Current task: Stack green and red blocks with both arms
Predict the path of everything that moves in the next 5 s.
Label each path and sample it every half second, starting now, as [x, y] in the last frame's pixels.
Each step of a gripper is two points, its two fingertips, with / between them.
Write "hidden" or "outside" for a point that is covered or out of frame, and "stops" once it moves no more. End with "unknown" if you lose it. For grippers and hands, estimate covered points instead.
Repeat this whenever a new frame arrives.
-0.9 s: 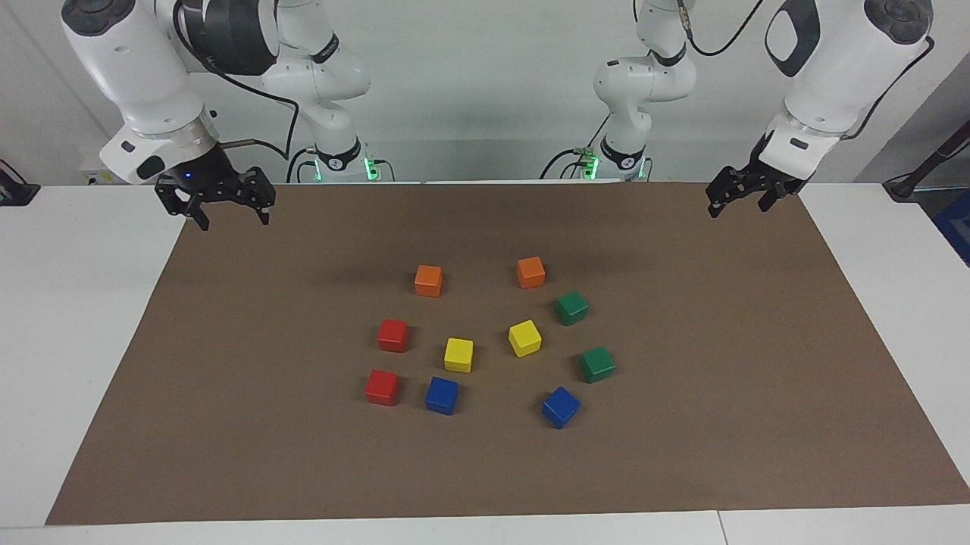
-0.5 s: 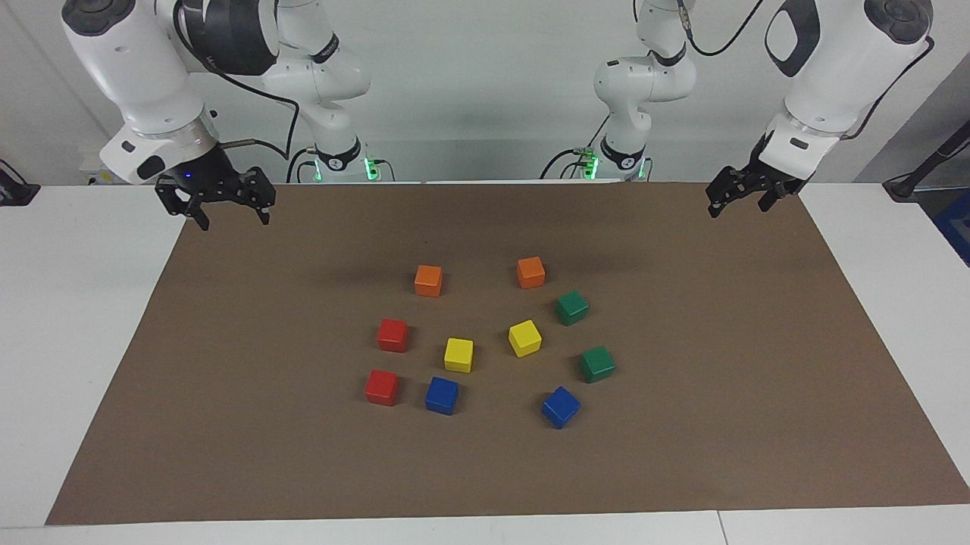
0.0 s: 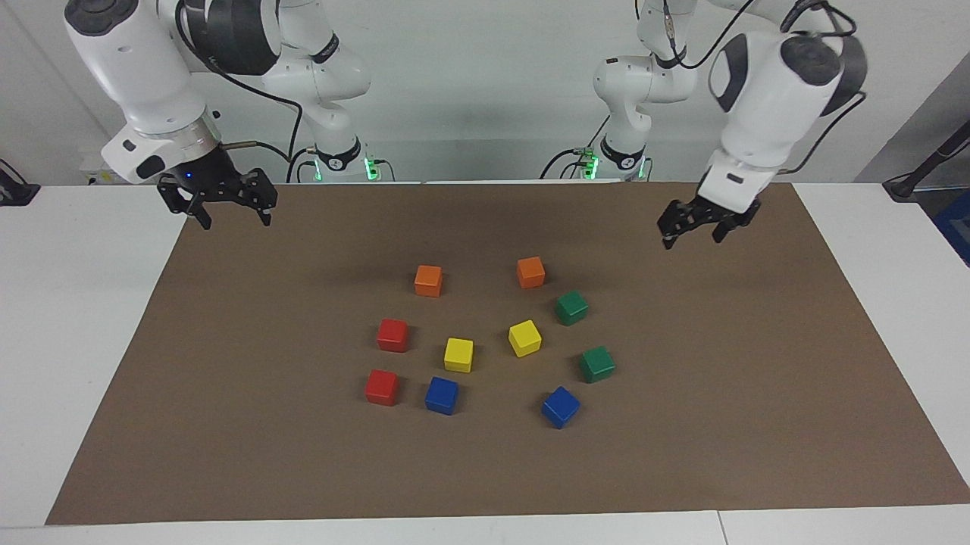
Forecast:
red cube: [393, 335] [393, 335] [393, 335] [393, 335] [392, 335] [375, 332] [327, 324] [263, 327] [270, 341] stops
green cube: [571, 307] [571, 307] [571, 307] [571, 307] [573, 307] [623, 310] [726, 319] [714, 332] stops
robot's left gripper: [671, 245]/[716, 239] [566, 304]/[604, 291] [552, 308]/[586, 294] [553, 317]/[586, 301] [555, 320]/[583, 303] [613, 316]/[632, 306] [712, 326]/[735, 324] [700, 336]/[724, 335] [705, 332]/[745, 327] [620, 356]/[658, 340] [588, 370]/[625, 355]
robot's right gripper: [210, 225]/[265, 222] [308, 251]/[356, 259] [359, 313]/[400, 325] [364, 329]/[404, 342] [369, 330]/[408, 341] [378, 334]/[401, 340] [310, 323]/[336, 324] [255, 332]/[280, 332] [259, 347]/[284, 347] [241, 330]/[286, 329] [307, 332]/[355, 338]

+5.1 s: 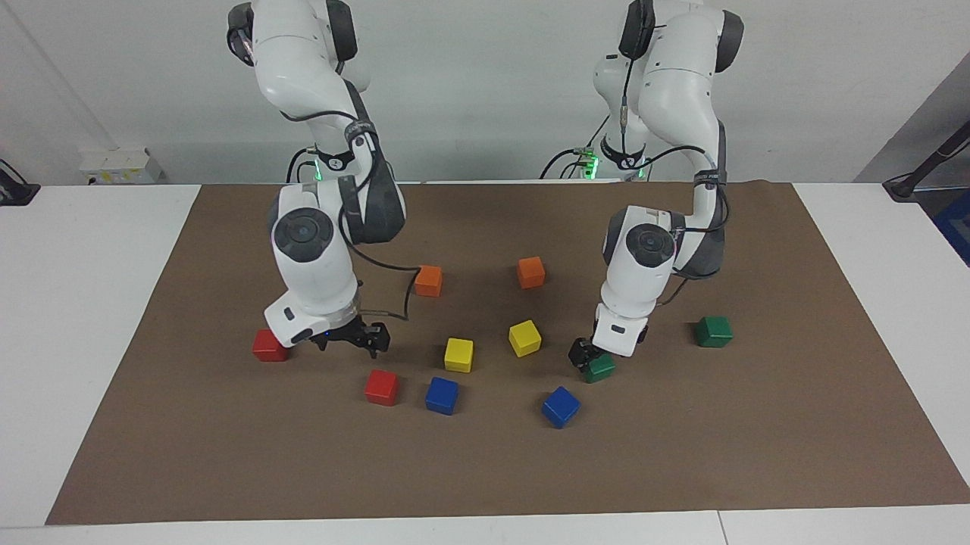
red cube: [382, 386] [382, 386] [381, 386] [370, 380] [324, 351] [263, 325] stops
green cube: [597, 363] [605, 361] [655, 346] [732, 323] stops
robot's left gripper: [584, 370]/[620, 356] [579, 371]/[607, 356] [643, 349]/[665, 339] [713, 324]/[739, 322] [713, 323]/[738, 322] [715, 321]/[739, 320] [701, 316]/[738, 315] [705, 313]/[747, 311] [720, 263]/[768, 261] [723, 219]/[771, 214] [723, 215]/[770, 211]
robot's right gripper: [325, 347]/[372, 354] [354, 388]/[400, 396] [358, 394]/[401, 401] [365, 394]/[389, 399] [313, 361]/[341, 363] [245, 332]/[271, 332] [247, 340]/[272, 340] [252, 343]/[277, 343] [250, 343]/[278, 343] [214, 306]/[265, 306] [205, 229]/[260, 227]

